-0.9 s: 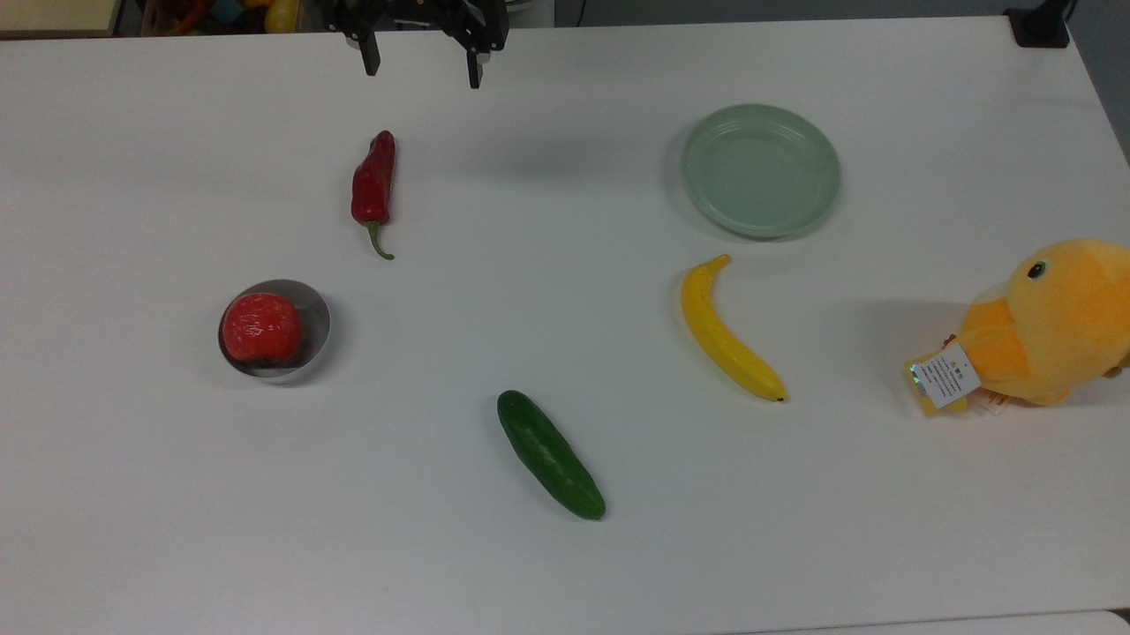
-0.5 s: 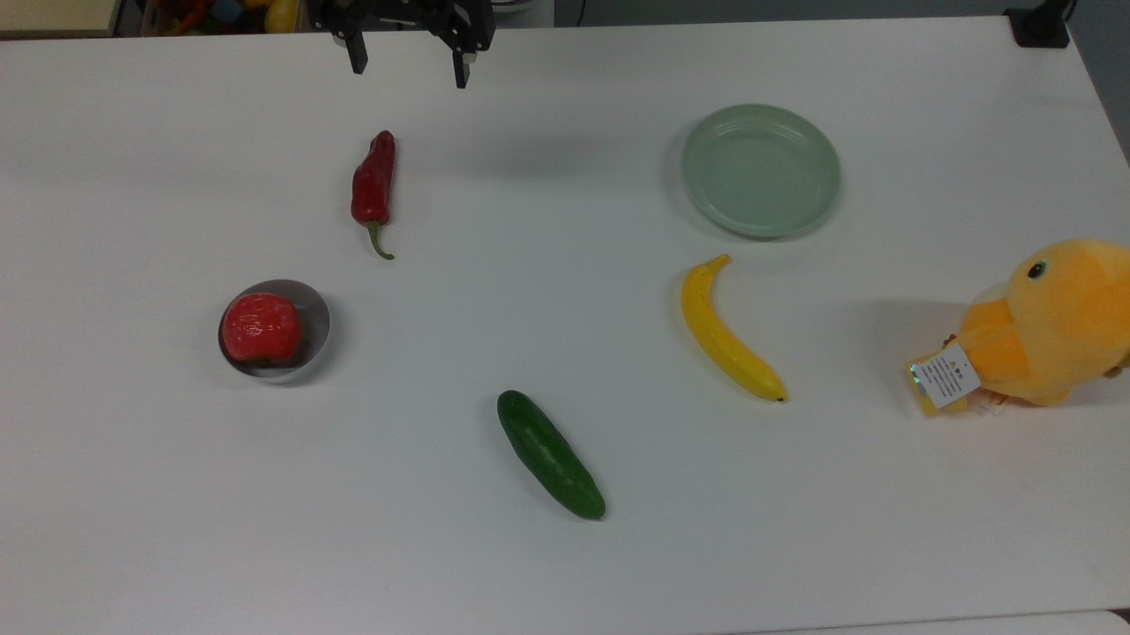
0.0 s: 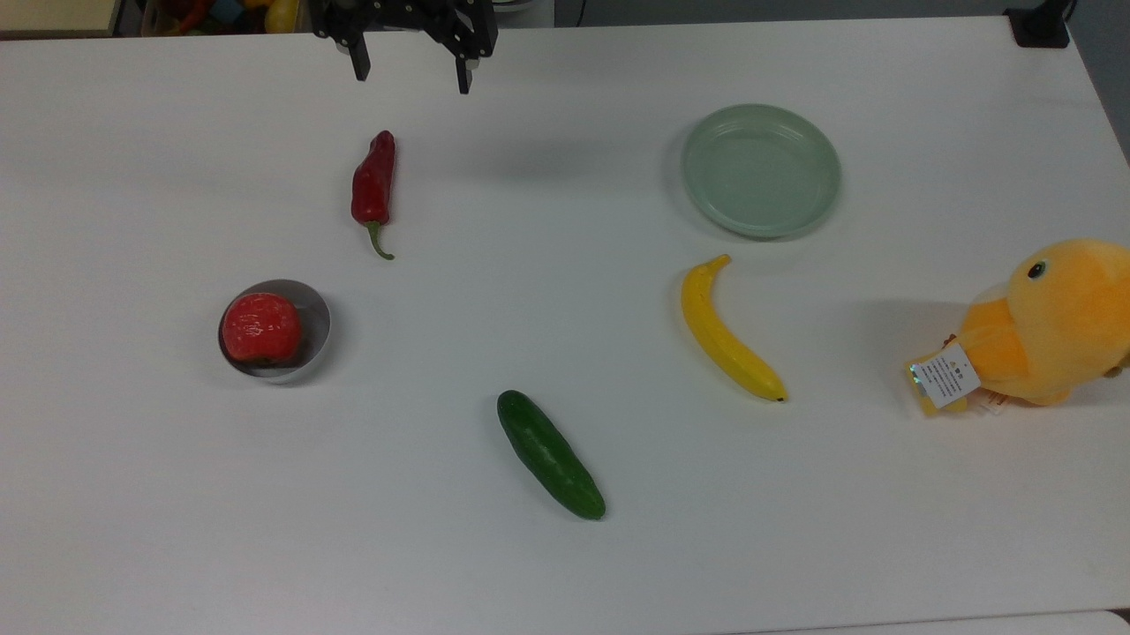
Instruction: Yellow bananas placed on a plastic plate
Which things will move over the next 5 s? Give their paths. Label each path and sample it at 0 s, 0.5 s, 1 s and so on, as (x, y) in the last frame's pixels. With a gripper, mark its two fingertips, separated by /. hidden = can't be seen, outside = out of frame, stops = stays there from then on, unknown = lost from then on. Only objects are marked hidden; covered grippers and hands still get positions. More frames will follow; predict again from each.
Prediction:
yellow banana: (722, 337) (722, 337) (722, 337) (722, 337) (722, 337) (734, 333) (730, 323) (753, 231) (778, 164) (764, 192) (749, 183)
gripper: (370, 79)/(462, 91) (480, 171)/(567, 175) (594, 252)/(677, 251) (671, 288)/(748, 279) (658, 305)/(725, 296) (690, 309)/(711, 306) (688, 303)/(705, 301) (699, 208)/(715, 206) (733, 141)/(748, 138) (730, 145)/(772, 134) (712, 140)/(778, 123)

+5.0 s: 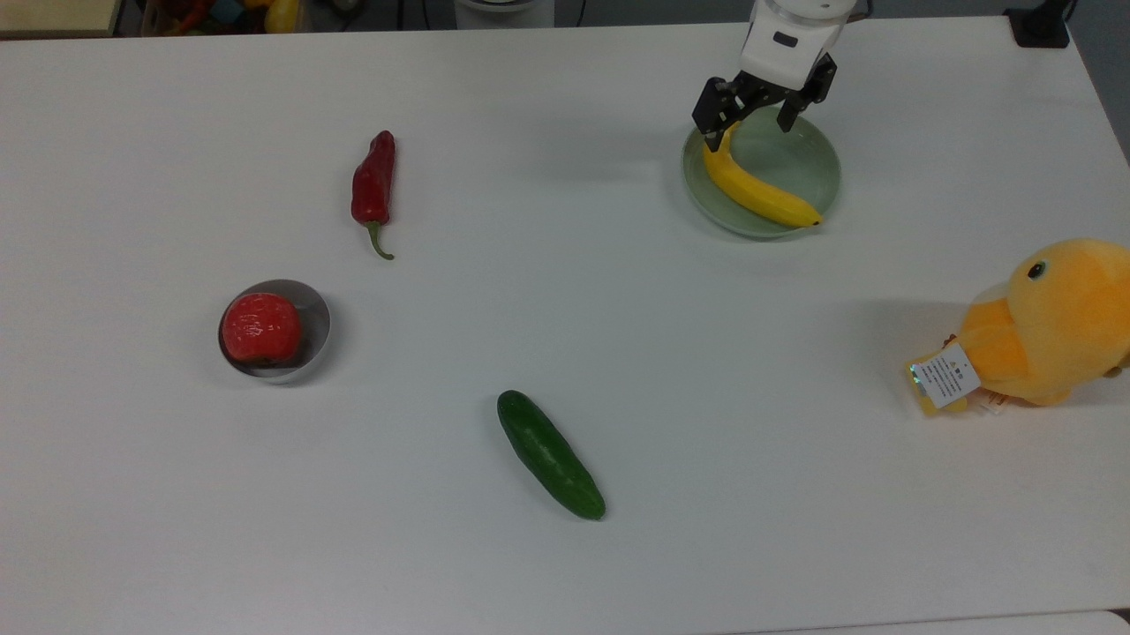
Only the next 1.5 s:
gripper: (716, 143)/(781, 126) (579, 101)/(662, 104) (394, 80)/(486, 106) (389, 63)/(480, 85)

